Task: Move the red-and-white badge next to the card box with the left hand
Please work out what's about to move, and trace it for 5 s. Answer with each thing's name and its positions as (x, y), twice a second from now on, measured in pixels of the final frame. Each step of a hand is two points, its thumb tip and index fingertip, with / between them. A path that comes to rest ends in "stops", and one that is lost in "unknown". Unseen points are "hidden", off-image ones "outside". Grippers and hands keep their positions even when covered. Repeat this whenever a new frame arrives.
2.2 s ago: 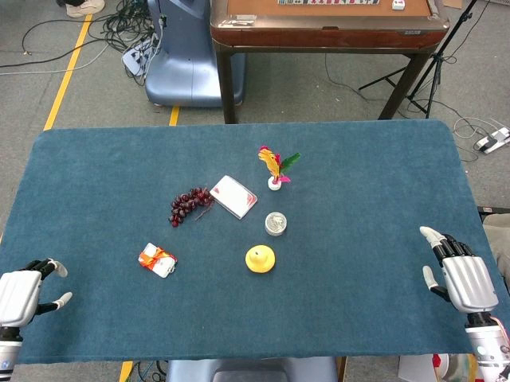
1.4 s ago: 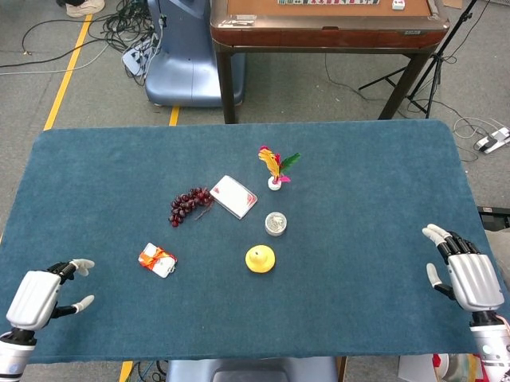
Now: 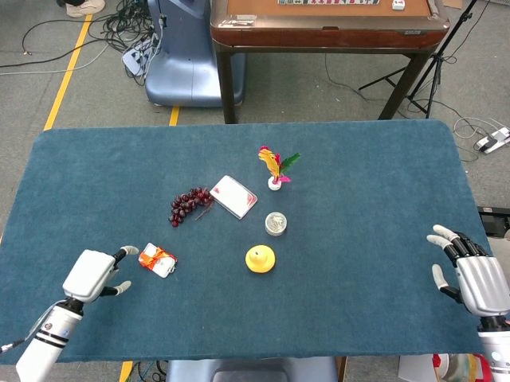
red-and-white badge with lanyard: (158, 260) (158, 260) (158, 260) (158, 260) (158, 259) (162, 255) (169, 252) stops
left robot hand: (130, 283)/(137, 251) (137, 264)/(131, 248) (146, 262)/(143, 245) (147, 264)/(145, 247) (148, 265)/(146, 247) (153, 262)/(151, 244) (163, 259)/(160, 242) (157, 254)/(155, 238) (158, 252)/(157, 236) (165, 252)/(165, 236) (166, 252)/(165, 236)

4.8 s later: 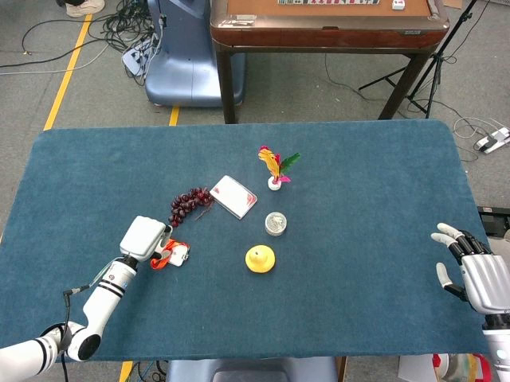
red-and-white badge with lanyard: (170, 253) (170, 253) (173, 252) (178, 251) (185, 250) (191, 248) stops
left robot hand: (169, 252)/(168, 236) (161, 252)/(161, 236) (167, 252)/(168, 236) (172, 251)/(174, 235) (180, 250)/(182, 234) (188, 249)/(191, 233) (193, 247)/(196, 231) (190, 246)/(193, 230) (186, 255)/(191, 239) (186, 262)/(191, 246) (190, 259)/(196, 242)

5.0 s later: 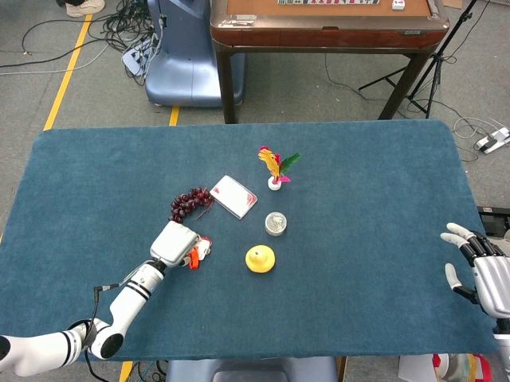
red-and-white badge with lanyard: (194, 247) (194, 245) (196, 242) (198, 240) (200, 238) (203, 237) stops
left robot hand: (190, 259)/(196, 242) (191, 255)/(198, 238) (196, 250)/(202, 235) (202, 247)/(209, 234) (210, 246)/(212, 231) (215, 242)/(216, 227) (217, 237)/(219, 221) (214, 233)/(219, 217) (209, 234)/(215, 218) (201, 243)/(208, 229) (203, 244)/(209, 229)

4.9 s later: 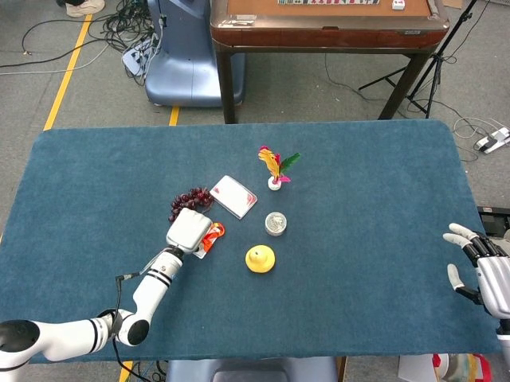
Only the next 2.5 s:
left robot hand: (202, 244)/(209, 230) (205, 242)/(212, 227) (198, 240)/(204, 221) (160, 244)/(162, 221) (104, 271)/(99, 251) (68, 299)/(62, 267)
right robot hand: (450, 265)/(444, 236) (449, 265)/(442, 237) (448, 266)/(441, 237) (446, 266)/(439, 237) (437, 270)/(429, 242) (434, 272)/(426, 243)

